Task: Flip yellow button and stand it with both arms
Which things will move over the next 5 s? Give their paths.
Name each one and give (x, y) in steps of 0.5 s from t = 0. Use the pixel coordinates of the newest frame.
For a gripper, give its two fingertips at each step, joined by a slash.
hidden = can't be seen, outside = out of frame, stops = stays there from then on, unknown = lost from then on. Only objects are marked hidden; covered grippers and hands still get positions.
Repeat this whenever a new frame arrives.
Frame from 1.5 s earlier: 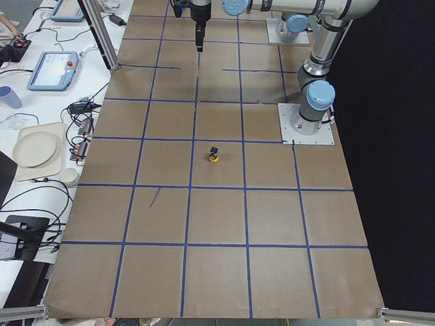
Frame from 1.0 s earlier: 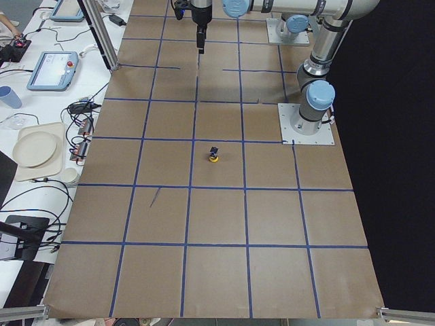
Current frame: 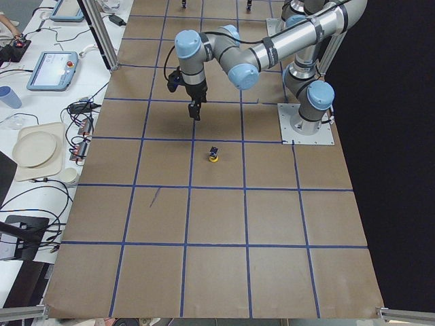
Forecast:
yellow push button with black body: (213, 154) (213, 154) (213, 154) (213, 154) (213, 154) (213, 154) (213, 154) (211, 152) (207, 147) hidden hidden
robot's left gripper: (199, 120)/(205, 104) (209, 146)/(215, 130) (211, 155)/(219, 140) (212, 161)/(221, 146) (213, 162)/(220, 146) (213, 161)/(219, 146) (214, 161)/(219, 148) (214, 158)/(217, 151) (207, 142)/(210, 135) (204, 98)/(207, 89) (202, 46)/(205, 37)

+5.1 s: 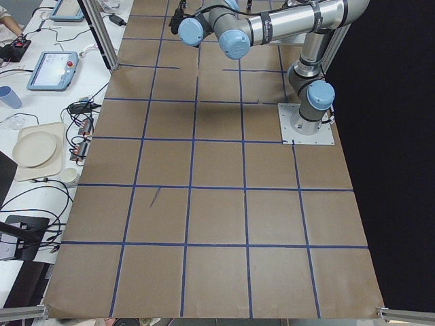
robot's left gripper: (201, 36)/(204, 26) outside outside outside outside outside outside outside outside outside outside

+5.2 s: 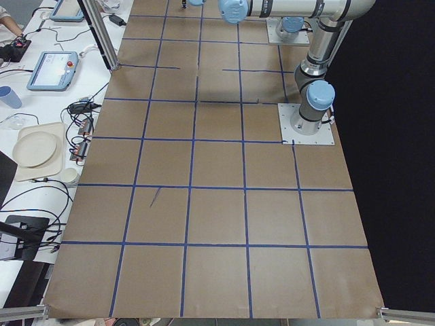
robot's left gripper: outside (198, 15)/outside (193, 52)/(196, 34) (203, 54)/(208, 41) (207, 59)/(209, 46) (205, 56)/(207, 43) stops
robot's right gripper: outside outside outside outside outside outside outside (216, 3)/(211, 2) (217, 5)/(212, 4) stops

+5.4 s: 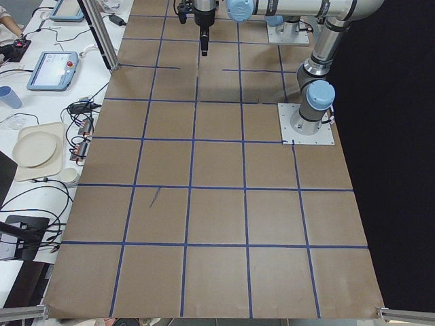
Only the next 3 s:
robot's left gripper: (204, 56)/(203, 43) (204, 56)/(203, 43) (203, 56)/(203, 42) (200, 52)/(200, 39) stops
robot's right gripper: (219, 7)/(210, 6) (218, 1)/outside outside outside outside outside outside

